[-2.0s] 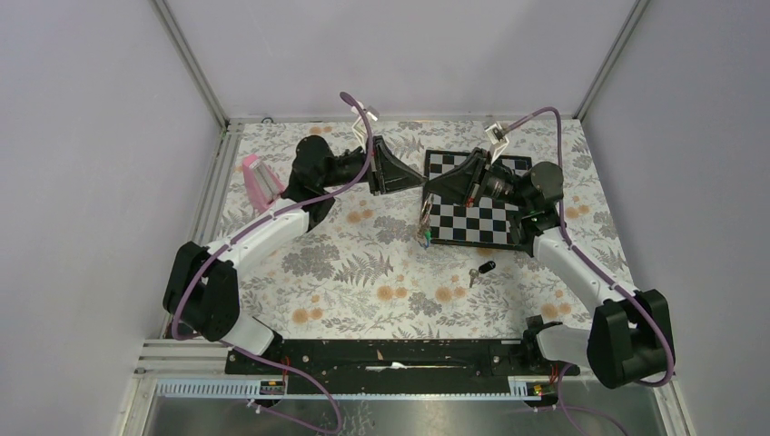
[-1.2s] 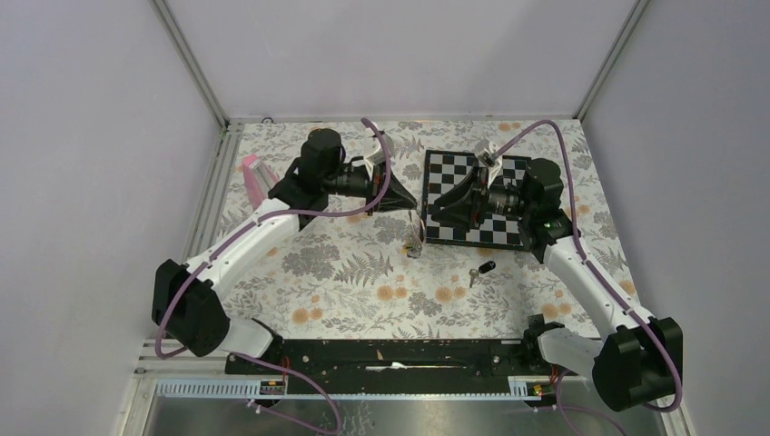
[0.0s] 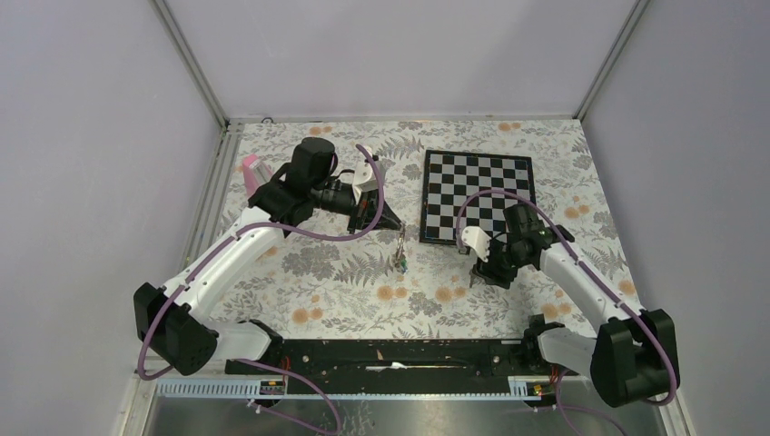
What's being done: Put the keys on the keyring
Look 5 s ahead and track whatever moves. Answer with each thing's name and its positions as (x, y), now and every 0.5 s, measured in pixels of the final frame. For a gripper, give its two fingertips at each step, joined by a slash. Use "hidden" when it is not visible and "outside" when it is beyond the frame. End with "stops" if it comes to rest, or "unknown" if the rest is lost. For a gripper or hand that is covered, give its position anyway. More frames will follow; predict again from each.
large metal keyring with keys: (401, 248) (401, 248) (402, 247) (402, 248) (401, 249) (401, 249) (401, 248) (401, 249) (402, 250) (407, 250) (422, 252)
black-headed key: (482, 271) (481, 271) (479, 272) (477, 272) (476, 271) (475, 271) (475, 270) (471, 263) (458, 244) (436, 223) (441, 224)
robot's left gripper: (401, 225)/(401, 226) (401, 226)/(401, 227) (401, 227)/(401, 227) (401, 227)/(401, 227) (402, 227)/(401, 227) (402, 227)/(402, 227) (402, 227)/(402, 228) (401, 226)/(401, 227) (401, 228)/(401, 229) (408, 227)/(408, 228) (425, 222)/(425, 222)
robot's right gripper: (487, 283)/(490, 265) (481, 279)/(482, 265) (479, 277)/(480, 270) (477, 273)/(478, 269) (479, 270)/(479, 270) (481, 272)/(481, 269) (481, 271)/(481, 271) (476, 266)/(476, 266) (452, 248)/(452, 248) (431, 223)/(431, 223) (438, 221)/(438, 221)

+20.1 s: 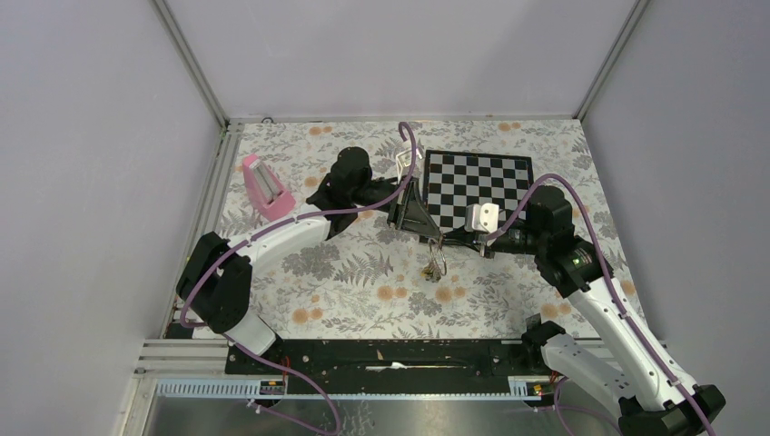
robot's left gripper: (441, 235)/(441, 235) (441, 236)/(441, 236) (440, 238)/(440, 238) (439, 240)/(439, 240) (439, 237)/(439, 238) (439, 237)/(439, 237) (437, 234)/(437, 242) (432, 224)/(428, 254) (439, 237)/(439, 265) (439, 238)/(442, 255) (437, 253)/(437, 253)

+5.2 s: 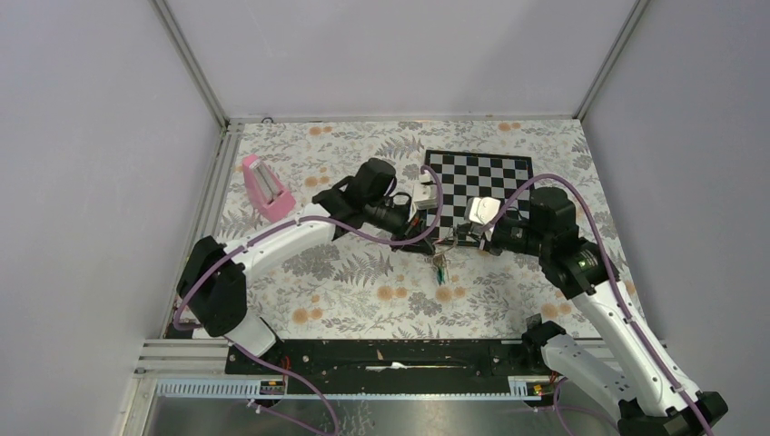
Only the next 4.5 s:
large metal keyring with keys: (442, 257) (430, 245) (426, 239) (426, 240) (425, 241) (427, 242) (429, 248) (431, 252) (433, 264) (431, 266)
black-headed key: (458, 234) (456, 243) (452, 244) (447, 241) (445, 239) (447, 238) (452, 240) (453, 245) (441, 267) (440, 270)
robot's left gripper: (435, 252)/(435, 253) (421, 244)/(421, 245) (418, 233)/(418, 234) (416, 230)/(416, 231) (416, 234)/(416, 235) (416, 234)/(416, 235) (422, 239)/(422, 240) (424, 247)/(424, 247) (426, 260)/(426, 261) (423, 259)/(423, 260)
robot's right gripper: (457, 228)/(457, 228) (463, 236)/(463, 236) (459, 251)/(463, 240) (452, 253)/(459, 230) (442, 251)/(447, 226) (443, 237)/(443, 234) (451, 237)/(451, 235) (451, 238)/(452, 234) (443, 232)/(446, 216) (446, 231)/(452, 213)

